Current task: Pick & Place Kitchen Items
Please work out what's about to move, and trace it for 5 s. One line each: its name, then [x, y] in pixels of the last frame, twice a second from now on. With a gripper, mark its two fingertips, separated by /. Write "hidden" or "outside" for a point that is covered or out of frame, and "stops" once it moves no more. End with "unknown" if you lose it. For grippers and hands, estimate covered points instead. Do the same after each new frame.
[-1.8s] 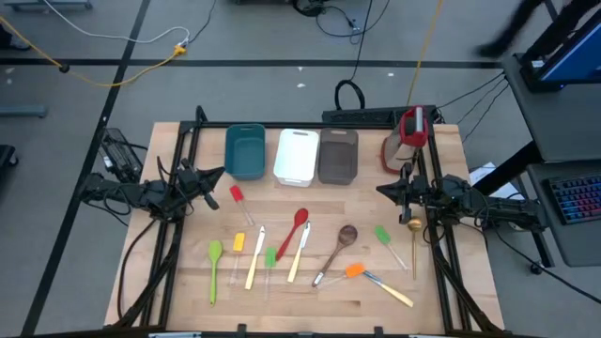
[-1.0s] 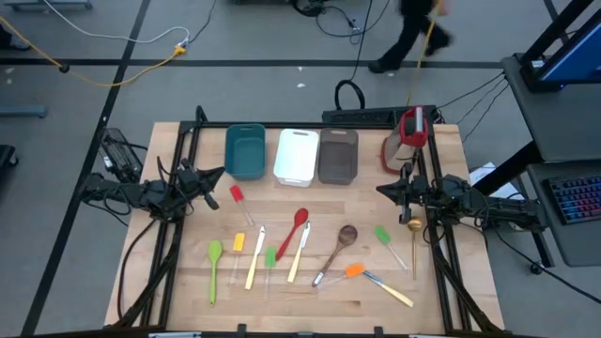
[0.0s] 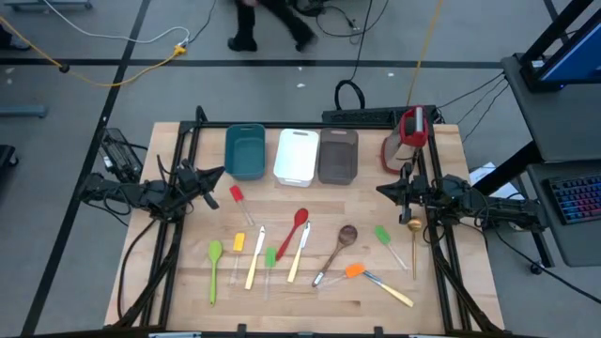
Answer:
robot's left gripper: [224, 168]/[225, 169] [226, 171]/[227, 172] [227, 170]/[230, 176] [233, 165]/[236, 172] [252, 184]/[256, 191] [262, 203]/[266, 210] [253, 218]/[259, 223] [243, 239]/[250, 243] [234, 240]/[242, 243] stops
robot's right gripper: [376, 191]/[376, 190] [377, 190]/[377, 190] [380, 179]/[381, 178] [374, 178]/[376, 169] [368, 179]/[370, 170] [367, 180]/[368, 171] [364, 183]/[365, 175] [348, 198]/[347, 189] [332, 204]/[331, 196] stops

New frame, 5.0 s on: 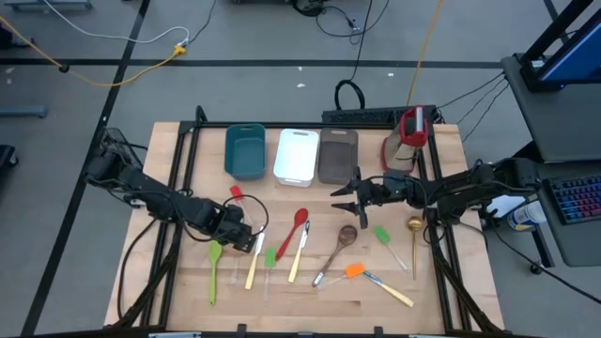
yellow silicone brush: [237, 256] [237, 256] [237, 256] [236, 256] [235, 256] [235, 256] [235, 255] [235, 253] [238, 243] [239, 229] [241, 211]
robot's left gripper: [232, 239]/[243, 244] [226, 243]/[239, 247] [224, 247]/[237, 251] [223, 248]/[236, 252] [228, 250]/[241, 253] [232, 249]/[244, 252] [235, 248]/[239, 249] [239, 246]/[240, 246] [244, 238]/[244, 238] [246, 224]/[247, 224] [248, 208]/[249, 208]

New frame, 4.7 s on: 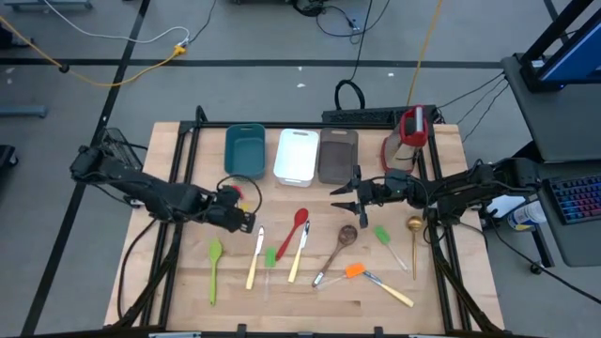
yellow silicone brush: [239, 223] [242, 203] [246, 184] [242, 160] [242, 152] [243, 150] [244, 154] [244, 159] stops
robot's left gripper: [247, 217]/[247, 218] [249, 202]/[249, 203] [250, 182]/[251, 182] [246, 154]/[247, 154] [247, 147]/[248, 147] [247, 148]/[248, 149] [248, 153]/[250, 154] [250, 150]/[252, 152] [245, 150]/[247, 151] [243, 149]/[246, 151] [241, 142]/[248, 145]

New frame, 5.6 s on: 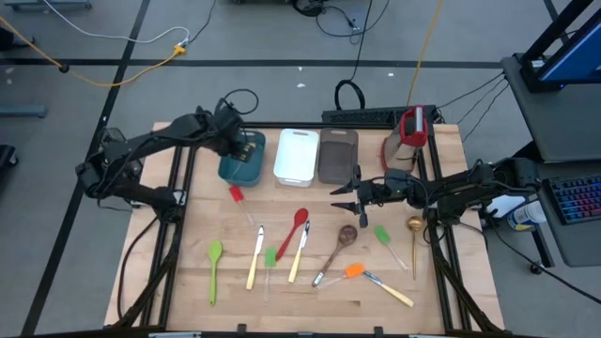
robot's left gripper: [235, 151]/[242, 154] [232, 173]/[239, 176] [229, 185]/[236, 189] [230, 195]/[237, 199] [230, 200]/[238, 204] [224, 206]/[232, 210] [231, 204]/[239, 207] stops

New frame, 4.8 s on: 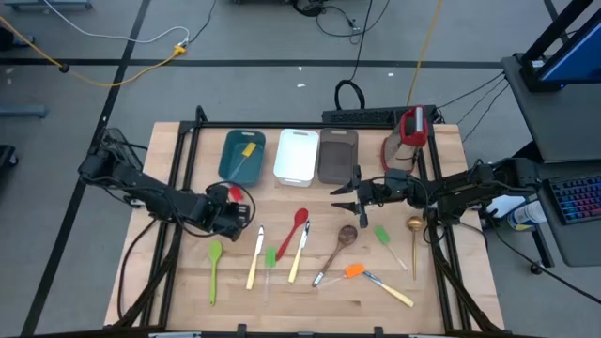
red silicone spatula: [242, 204] [242, 204] [242, 204] [242, 204] [242, 204] [243, 204] [244, 204] [246, 205] [249, 209] [258, 207] [258, 191]
robot's left gripper: [229, 206]/[237, 207] [233, 203]/[241, 203] [231, 197]/[239, 196] [233, 194]/[240, 193] [230, 198]/[238, 197] [238, 194]/[245, 194] [245, 190]/[246, 190] [247, 199]/[248, 199] [251, 204]/[251, 204] [263, 198]/[264, 198] [260, 177]/[260, 177]

